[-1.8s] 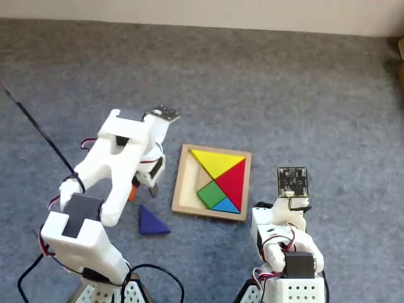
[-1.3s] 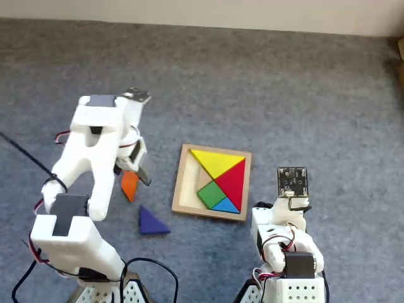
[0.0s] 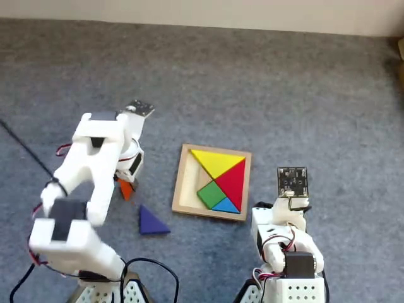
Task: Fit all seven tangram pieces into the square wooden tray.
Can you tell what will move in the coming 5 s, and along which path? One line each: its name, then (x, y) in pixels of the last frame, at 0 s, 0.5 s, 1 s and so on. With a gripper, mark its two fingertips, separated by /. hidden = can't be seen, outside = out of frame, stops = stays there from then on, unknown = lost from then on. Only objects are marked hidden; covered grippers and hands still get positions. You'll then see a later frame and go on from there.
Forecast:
orange parallelogram piece: (126, 180) (158, 172) (183, 163) (192, 169) stops
left gripper: (116, 179)/(134, 190) (150, 170)/(167, 179) (176, 161)/(192, 170) (181, 162)/(203, 175) (176, 158)/(197, 168) (170, 154)/(190, 160) (172, 160)/(189, 167) (174, 167)/(189, 173) (176, 165)/(191, 170) (164, 174)/(182, 180) (149, 197)/(173, 201)

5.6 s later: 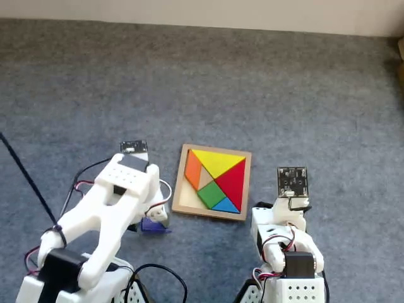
purple triangle piece: (151, 223) (150, 220) (149, 217) (148, 215) (185, 189) hidden hidden (215, 169) (215, 169) (213, 170) (206, 173)
left gripper: (134, 228)/(167, 227) (137, 224)/(163, 222) (140, 220)/(159, 217) (143, 216)/(155, 213) (180, 191)/(192, 186) (189, 183)/(202, 178) (193, 181)/(225, 162) (192, 170)/(222, 154) (198, 163)/(221, 155) (204, 164)/(220, 161) (200, 165)/(211, 165)

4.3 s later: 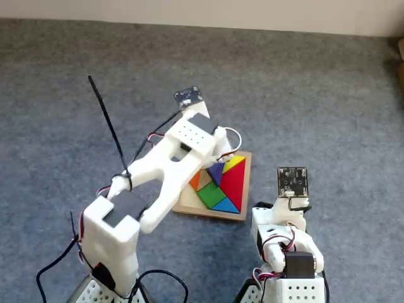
purple triangle piece: (215, 169) (208, 172) (202, 175) (198, 174) (198, 174) (199, 174) (202, 177) (203, 181) (202, 186) (198, 190) (195, 193)
left gripper: (206, 163)/(224, 159) (201, 164)/(215, 163) (197, 165)/(205, 167) (187, 163)/(194, 167) (168, 157)/(175, 160) (186, 157)/(193, 161) (196, 162)/(203, 166) (206, 171)/(213, 175) (210, 179)/(217, 184) (205, 184)/(212, 188) (197, 188)/(206, 193)

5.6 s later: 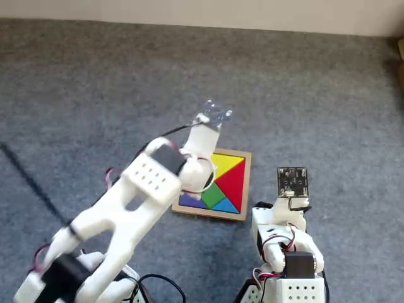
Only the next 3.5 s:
left gripper: (188, 193)/(198, 198) (159, 159)/(179, 159) (111, 149)/(136, 144) (91, 159)/(113, 152) (86, 170)/(104, 166) (89, 188)/(101, 186) (93, 196)/(101, 195) (93, 196)/(101, 195)
right gripper: (290, 199)/(282, 199) (290, 199)/(282, 199) (290, 199)/(282, 199) (290, 199)/(282, 199) (290, 199)/(282, 199) (290, 199)/(282, 199) (290, 203)/(282, 203) (289, 208)/(281, 208)

